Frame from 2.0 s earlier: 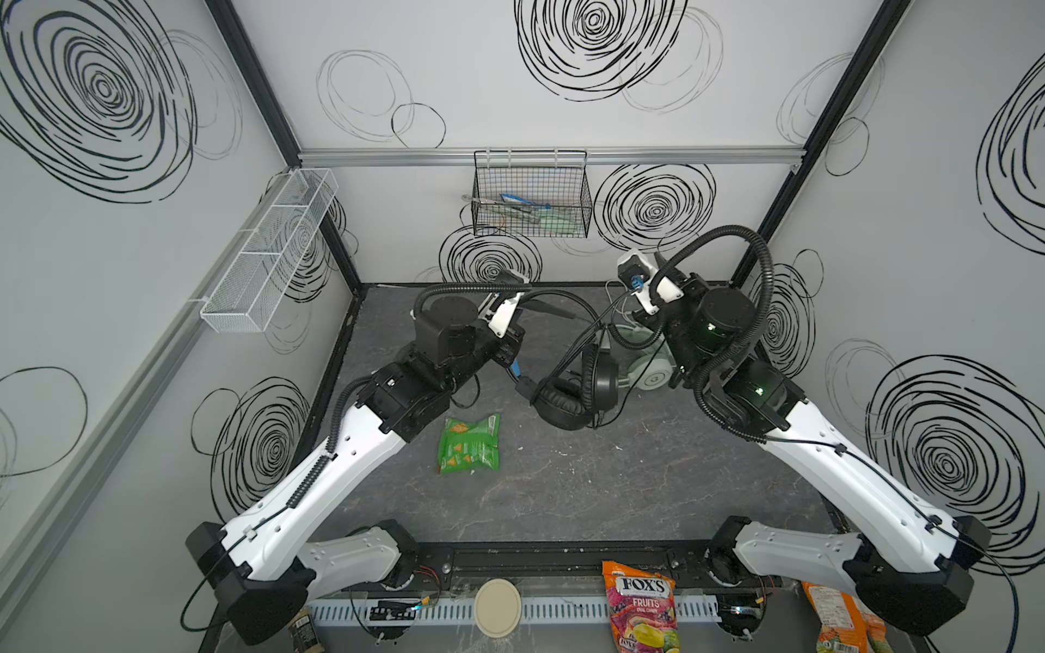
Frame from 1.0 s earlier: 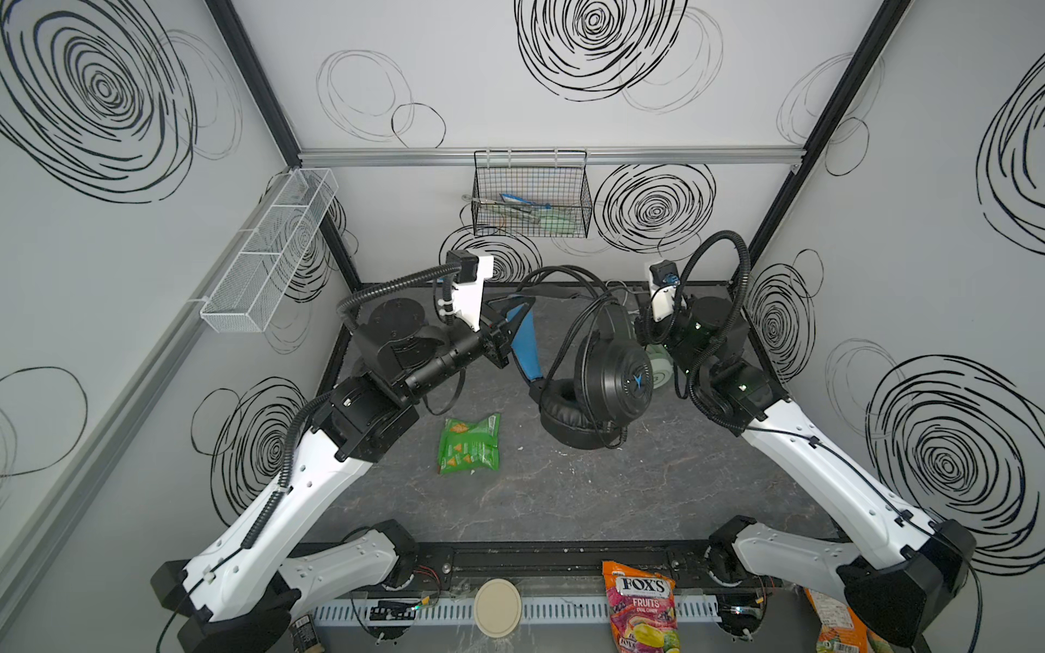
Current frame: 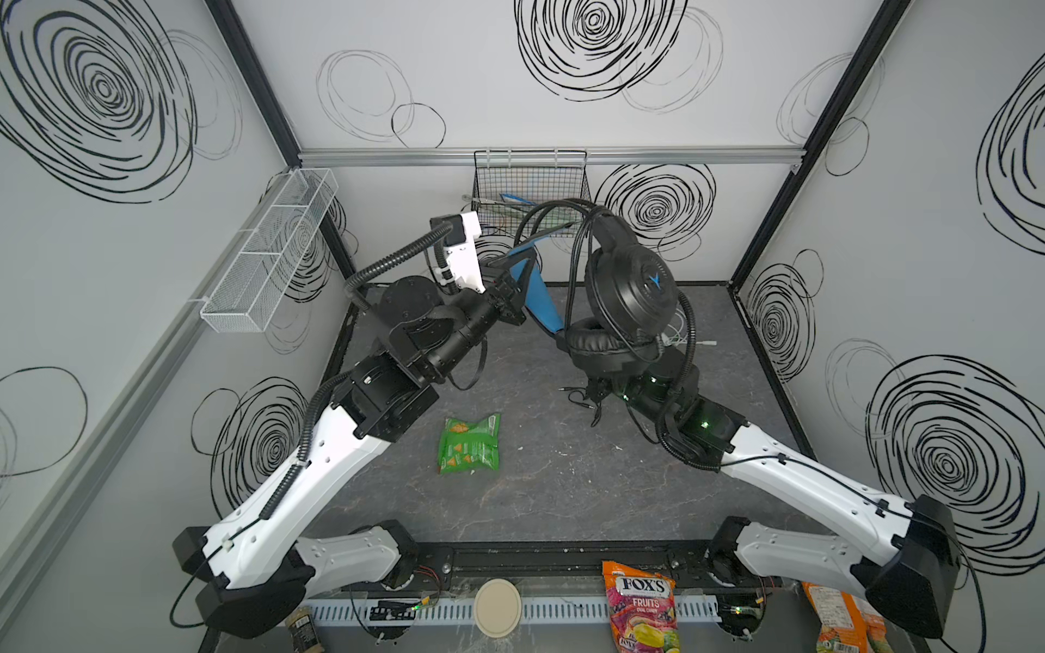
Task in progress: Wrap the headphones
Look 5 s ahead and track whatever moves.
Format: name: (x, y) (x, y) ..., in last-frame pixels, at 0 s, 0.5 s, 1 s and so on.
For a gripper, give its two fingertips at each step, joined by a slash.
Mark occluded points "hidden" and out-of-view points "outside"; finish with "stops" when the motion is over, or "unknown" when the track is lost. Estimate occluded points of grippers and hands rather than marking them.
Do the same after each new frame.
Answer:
black and blue headphones: (604, 294) (596, 253) (572, 264) (576, 289) (575, 296) (562, 271) (572, 242) (604, 217) (621, 219) (619, 217) (590, 198)
robot's left gripper: (529, 249)/(531, 249) (526, 246)/(527, 246) (499, 258)/(501, 257) (494, 267)/(496, 267) (485, 269)/(487, 268) (472, 264)/(474, 264) (480, 222)/(483, 222) (504, 200)/(507, 199) (518, 196)/(521, 196) (511, 191)/(514, 190) (493, 192)/(496, 192)
robot's right gripper: (573, 347)/(574, 346) (564, 366)/(565, 366) (554, 391)/(555, 390) (556, 382)/(557, 381) (577, 356)/(577, 355) (581, 364)/(582, 363) (595, 359)/(596, 359) (587, 366)/(589, 365) (580, 370)/(581, 369) (579, 389)/(582, 387) (586, 405)/(587, 405)

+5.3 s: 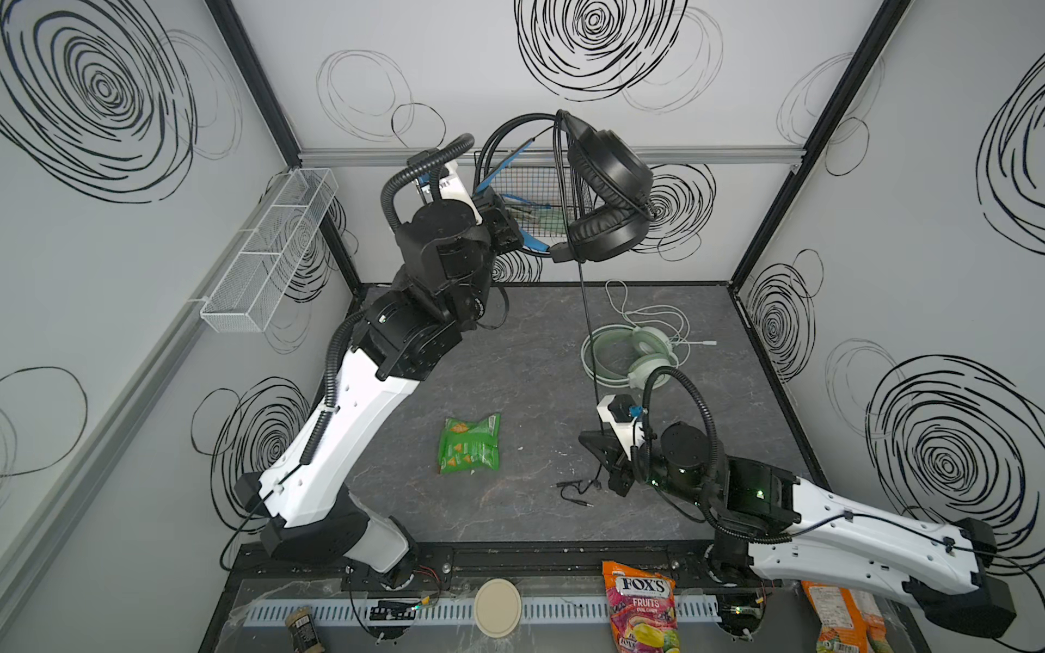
black and blue headphones: (575, 188) (568, 244) (565, 302) (565, 342) (566, 376) (578, 383) (590, 387) (608, 374) (622, 361) (624, 350) (625, 340)
robot's left gripper: (487, 191)/(489, 190) (482, 225)/(484, 224) (491, 269)/(493, 269) (495, 294)/(497, 294) (514, 317)/(516, 318) (529, 323)/(531, 324) (534, 302)/(536, 303) (547, 293)/(549, 294) (559, 283)/(560, 284) (558, 276)/(559, 277) (556, 274)/(558, 274)
robot's right gripper: (580, 438)/(581, 437) (549, 451)/(550, 451) (580, 374)/(580, 373) (615, 318)/(615, 317) (630, 292)/(630, 291) (646, 278)/(652, 273) (651, 279)/(660, 274) (631, 293)/(636, 290) (621, 301)/(634, 292) (606, 320)/(624, 305) (598, 344)/(612, 326)

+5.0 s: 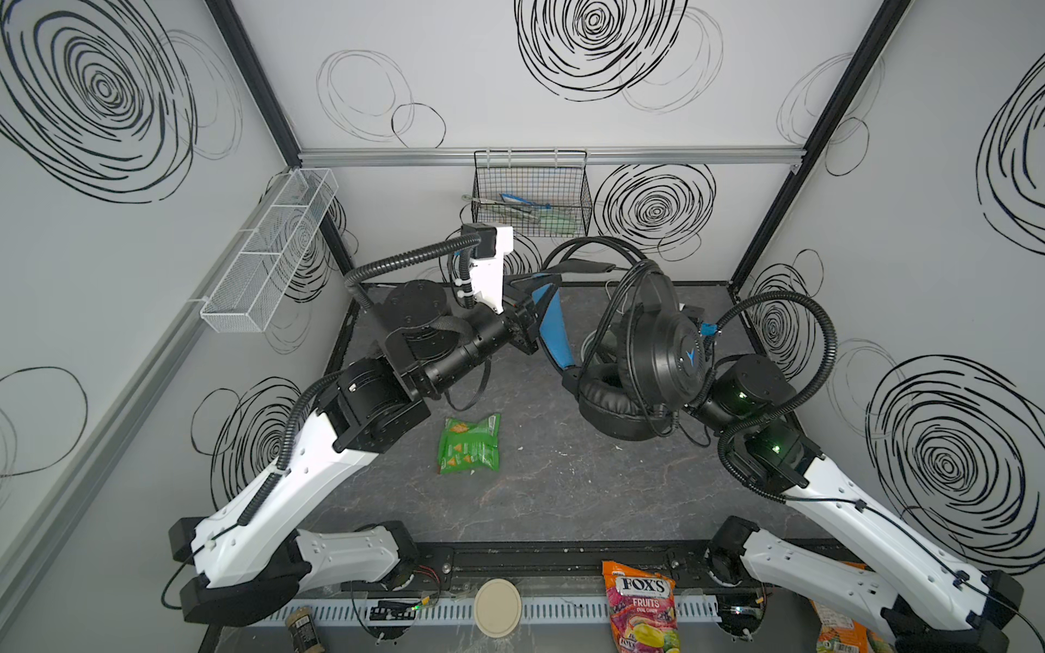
black and blue headphones: (625, 340) (625, 338) (624, 337) (622, 336) (620, 335) (618, 328) (614, 319) (606, 312) (602, 311) (598, 304) (594, 291)
robot's left gripper: (556, 273)/(558, 274) (554, 273)/(556, 274) (554, 281)/(556, 281) (553, 278)/(554, 279) (551, 276)/(553, 277) (548, 270)/(550, 270) (543, 266)/(545, 267) (531, 259)/(533, 259) stops
robot's right gripper: (597, 345)/(611, 327) (589, 357)/(605, 335) (595, 361)/(608, 344) (597, 376)/(611, 360) (598, 390)/(611, 374) (600, 400)/(610, 388) (601, 405)/(614, 391) (613, 421)/(634, 397) (603, 397)/(628, 367) (588, 387)/(608, 362) (593, 375)/(594, 372)

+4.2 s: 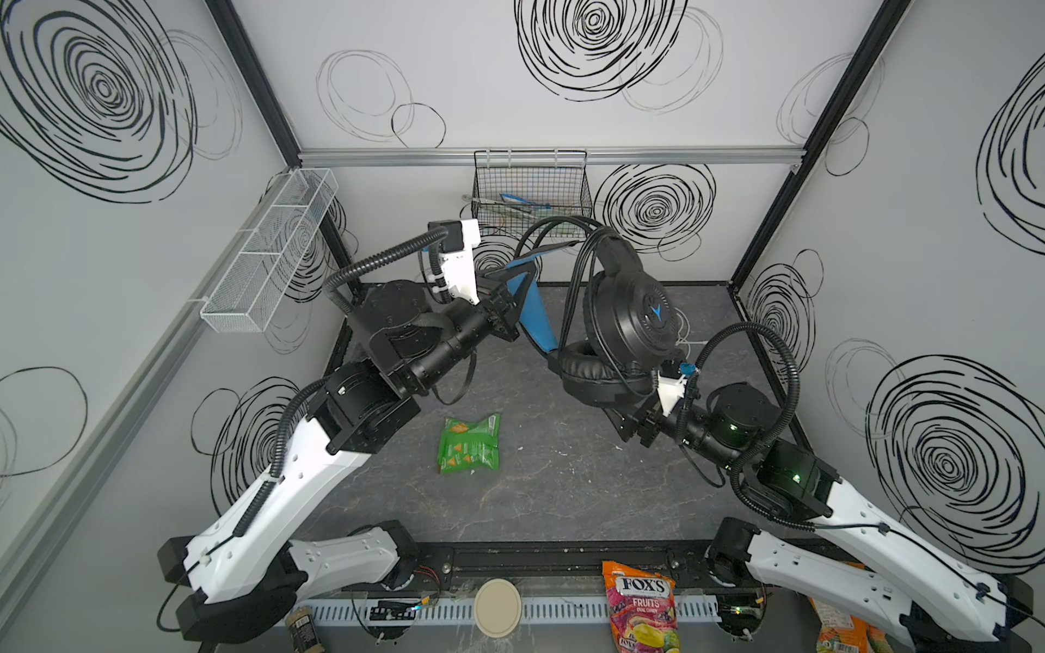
black and blue headphones: (601, 312) (597, 299) (593, 286) (585, 274) (585, 299) (594, 330) (596, 361) (605, 386) (607, 397) (603, 403) (597, 423)
robot's left gripper: (530, 263)/(532, 264) (529, 262)/(531, 262) (522, 258)/(524, 258) (509, 263)/(510, 262) (504, 284)/(506, 283) (524, 309)/(526, 309) (527, 336)/(528, 336) (543, 352)/(545, 353) (555, 345)/(557, 346) (554, 360)/(556, 361) (555, 389)/(557, 389)
robot's right gripper: (595, 395)/(621, 365) (589, 383)/(604, 364) (590, 376)/(590, 376) (584, 392)/(585, 391) (564, 397)/(565, 396) (578, 400)/(579, 398) (582, 411)/(583, 410) (582, 412)/(582, 411) (609, 401)/(609, 400) (610, 401)/(610, 400) (608, 420)/(608, 420)

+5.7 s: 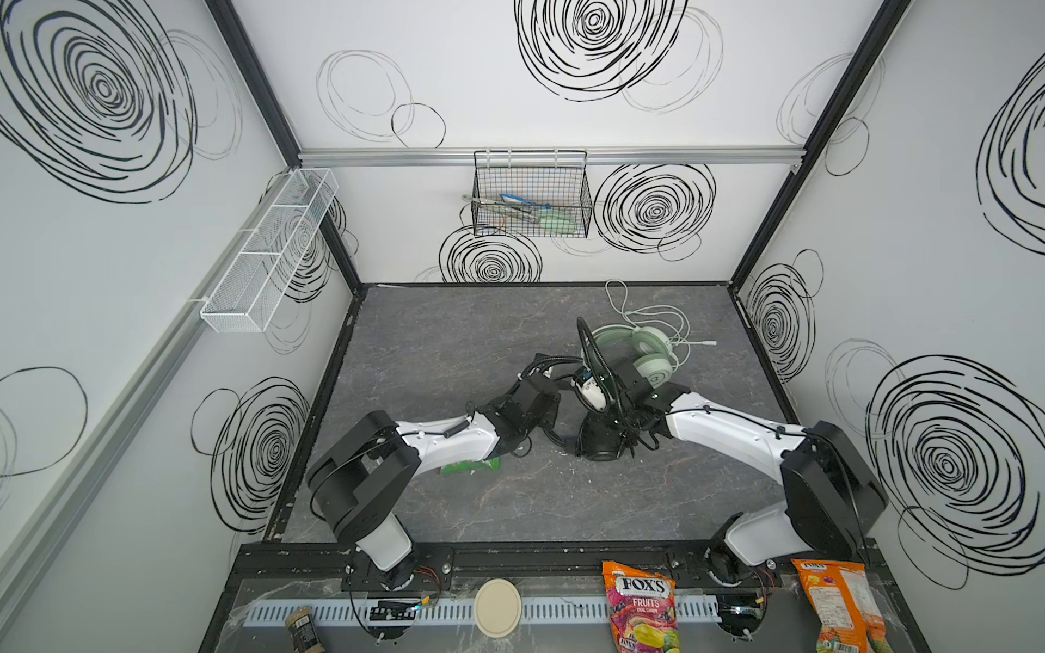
black and blue headphones: (589, 420) (589, 415) (589, 414) (592, 422) (591, 431) (590, 432) (588, 431) (584, 428) (574, 416) (564, 401) (542, 377)
robot's left gripper: (548, 397)/(549, 397) (547, 399)/(548, 399) (549, 400)/(550, 400) (551, 407)/(552, 407) (550, 413)/(551, 413) (553, 414)/(554, 414) (549, 409)/(550, 409) (543, 406)/(544, 407) (541, 406)/(542, 406) (525, 421)/(526, 422) (498, 353)/(500, 353)
robot's right gripper: (592, 418)/(593, 417) (590, 415)/(607, 407) (593, 414)/(611, 407) (595, 424)/(618, 413) (590, 432)/(620, 419) (591, 433)/(622, 421) (587, 427)/(621, 414) (579, 421)/(614, 406) (574, 417)/(612, 400) (582, 404)/(619, 382) (605, 350)/(647, 337)

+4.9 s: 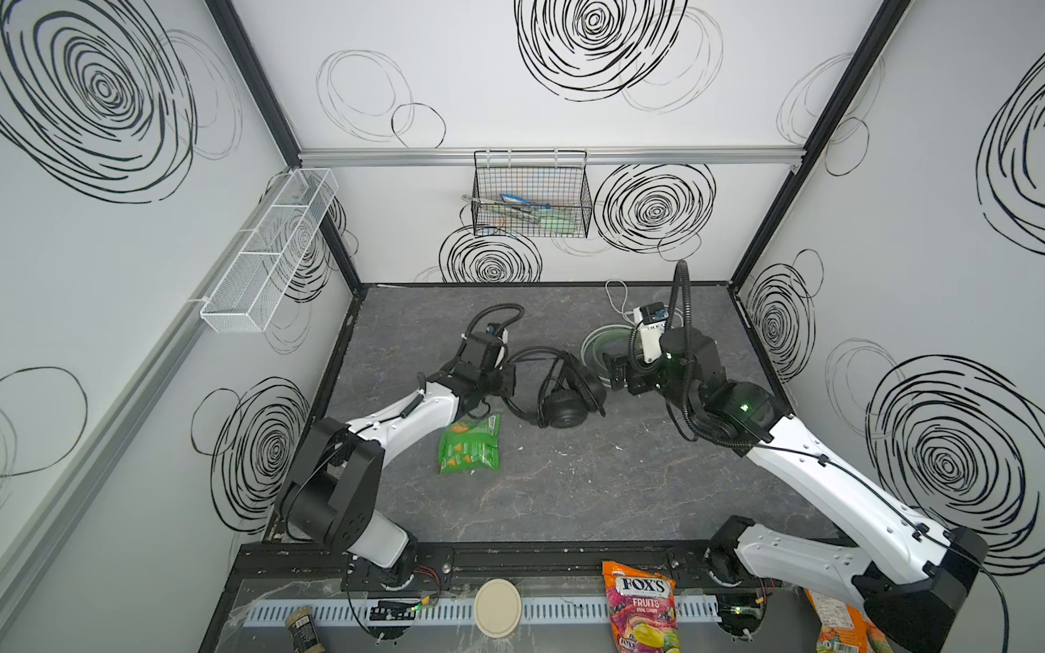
black and blue headphones: (555, 389) (490, 330) (478, 317) (473, 318) stops
mint green headphones: (630, 354) (630, 354) (630, 354) (630, 354) (630, 354) (630, 354) (630, 354) (620, 358) (607, 363) (601, 372) (588, 389)
robot's left gripper: (508, 373)/(509, 373) (449, 326)/(450, 326) (439, 315)/(440, 315) (432, 317)/(440, 316) (420, 319)/(444, 314) (408, 331)/(446, 323) (555, 378)/(590, 383) (551, 353)/(586, 352) (545, 349)/(579, 350) (544, 352)/(576, 357) (522, 390)/(555, 399)
robot's right gripper: (604, 355)/(646, 342) (605, 350)/(645, 339) (596, 351)/(635, 339) (597, 318)/(639, 309) (609, 311)/(653, 303) (646, 304)/(690, 307) (661, 323)/(699, 332) (630, 331)/(666, 335) (608, 358)/(643, 357) (609, 365)/(636, 362) (591, 387)/(618, 379)

